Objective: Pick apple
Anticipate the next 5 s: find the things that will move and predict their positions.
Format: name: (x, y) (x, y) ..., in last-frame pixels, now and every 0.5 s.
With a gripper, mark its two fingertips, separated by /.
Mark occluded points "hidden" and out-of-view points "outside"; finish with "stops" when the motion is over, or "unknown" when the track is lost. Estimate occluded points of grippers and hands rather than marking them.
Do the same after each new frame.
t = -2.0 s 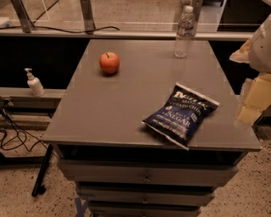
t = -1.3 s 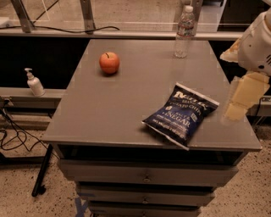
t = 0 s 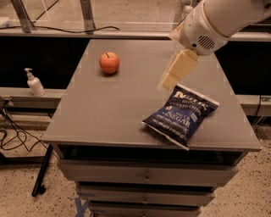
red apple: (110, 63) (110, 63) (110, 63) (110, 63) (110, 63) (104, 62) (90, 63) (97, 64) (100, 64) (102, 63) (103, 63)
robot gripper: (161, 89)/(169, 36) (131, 74)/(148, 30) (108, 58)/(129, 24) (92, 63)/(116, 32) (85, 74)/(109, 44) (87, 75)/(110, 45) (99, 75)/(118, 52) (109, 71)/(125, 54) (115, 70)/(128, 56) (117, 71)/(132, 53) (120, 73)/(136, 51)

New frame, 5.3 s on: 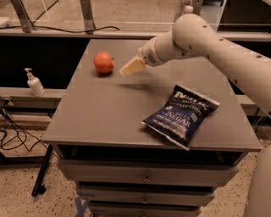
red apple: (104, 62) (103, 64) (103, 65) (104, 65) (104, 65) (103, 64) (97, 63) (91, 65) (94, 64) (112, 55) (133, 36)
robot gripper: (121, 73)/(139, 50) (104, 62)/(126, 34) (92, 61)/(115, 32) (84, 66)/(105, 36) (75, 71)/(96, 41) (79, 75)/(100, 43) (83, 78)/(100, 51) (88, 75)/(97, 59) (91, 75)/(100, 59) (108, 65)/(117, 50) (127, 47)/(138, 33)

